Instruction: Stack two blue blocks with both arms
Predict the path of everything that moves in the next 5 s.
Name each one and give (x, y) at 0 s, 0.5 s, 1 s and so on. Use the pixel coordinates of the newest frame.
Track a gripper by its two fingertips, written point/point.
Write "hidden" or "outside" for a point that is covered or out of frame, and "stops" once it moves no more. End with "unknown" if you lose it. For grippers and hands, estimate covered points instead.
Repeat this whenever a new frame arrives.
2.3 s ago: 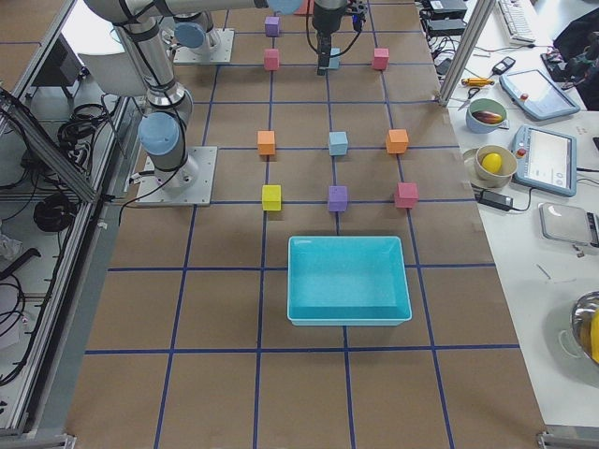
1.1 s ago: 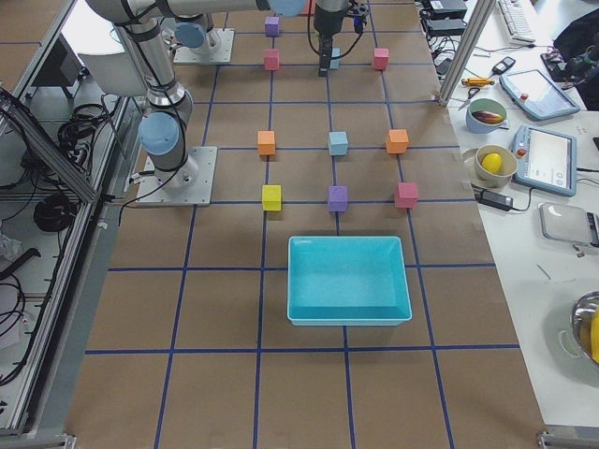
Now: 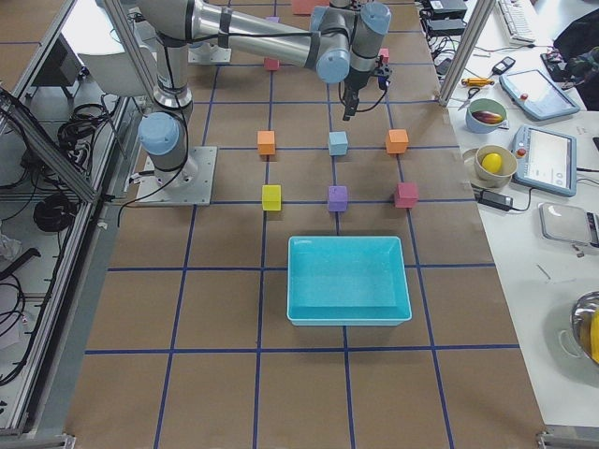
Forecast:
light blue block: (338, 143) (338, 143) (338, 143) (338, 143) (342, 141) (347, 135) (351, 117) (354, 100) stops
left gripper: (346, 120)/(346, 110) (345, 130)/(345, 120) (344, 141)/(343, 130) (343, 151)/(342, 140) (345, 149)/(345, 138) (348, 142)/(348, 132) (351, 124)/(351, 114) (355, 105)/(355, 97) (358, 99)/(358, 90) (361, 99)/(361, 90) (363, 98)/(362, 88)
right gripper: (334, 39)/(334, 32) (334, 47)/(334, 39) (333, 54)/(333, 46) (332, 62)/(332, 53) (332, 62)/(332, 55) (333, 61)/(333, 54) (335, 57)/(335, 50) (337, 53)/(337, 46) (342, 50)/(342, 44) (347, 48)/(347, 42) (353, 48)/(353, 42)

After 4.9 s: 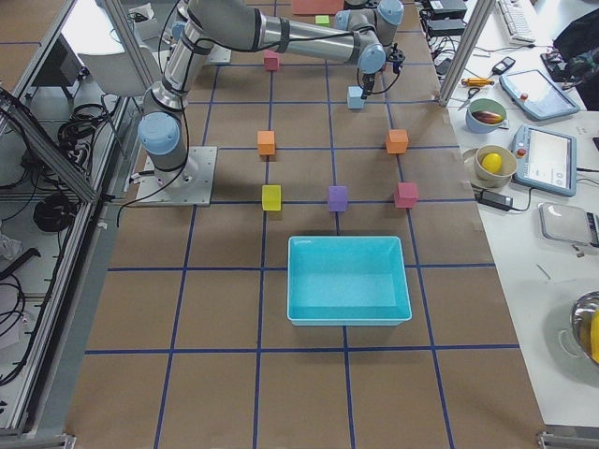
light blue block: hidden hidden (361, 67) (358, 76) (357, 83) stops
left gripper: (364, 98)/(363, 89) (356, 92)/(356, 83) (346, 87)/(346, 79) (331, 85)/(331, 76) (319, 83)/(319, 74) (317, 81)/(317, 72) stops
right gripper: (352, 47)/(352, 40) (359, 58)/(359, 51) (363, 69)/(363, 62) (361, 78)/(361, 71) (361, 85)/(361, 77) (361, 86)/(361, 78) (361, 76)/(361, 67) (361, 58)/(361, 49) (361, 47)/(361, 38) outside outside

